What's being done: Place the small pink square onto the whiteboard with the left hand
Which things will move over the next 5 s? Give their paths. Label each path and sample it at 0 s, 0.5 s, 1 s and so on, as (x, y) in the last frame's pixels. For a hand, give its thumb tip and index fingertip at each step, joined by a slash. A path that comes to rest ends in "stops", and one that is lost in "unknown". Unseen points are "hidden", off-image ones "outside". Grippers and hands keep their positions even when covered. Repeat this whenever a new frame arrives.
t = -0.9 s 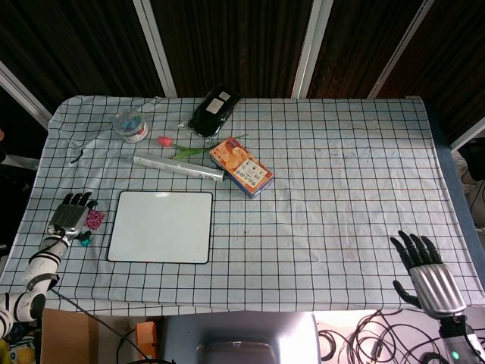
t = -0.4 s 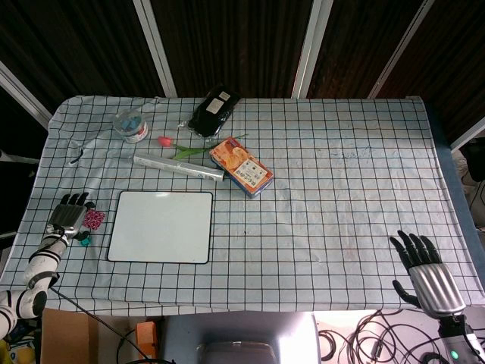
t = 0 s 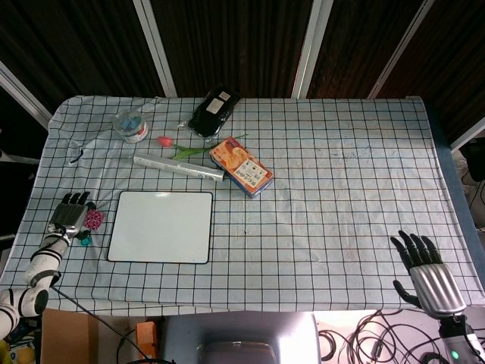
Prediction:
small pink patterned square: (93, 219) (93, 220) (95, 220) (115, 224) (144, 229) (158, 228) stops
left robot hand: (89, 231)/(95, 209) (89, 231)/(95, 209) (92, 227)/(95, 213) (112, 231)/(115, 217) (139, 238)/(147, 219) (141, 240)/(154, 211) (99, 242)/(105, 224) (80, 249)/(83, 234) (83, 248)/(86, 234) stops
right robot hand: (395, 281)/(391, 237) (395, 281)/(392, 237) (395, 281)/(391, 238) (394, 283)/(390, 240) (392, 285)/(386, 242) (391, 287)/(386, 243) (388, 286)/(382, 243) stops

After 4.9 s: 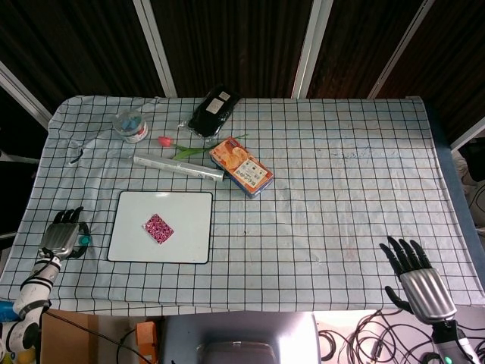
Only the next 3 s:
round teal magnet: (84, 240) (83, 237) (122, 228) (164, 225) (161, 225) (153, 228) (154, 229)
left robot hand: (85, 246)/(87, 236) (83, 243)/(85, 232) (121, 234)/(125, 223) (161, 232)/(166, 220) (161, 232)/(164, 221) (152, 234)/(155, 222) (155, 237)/(164, 213)

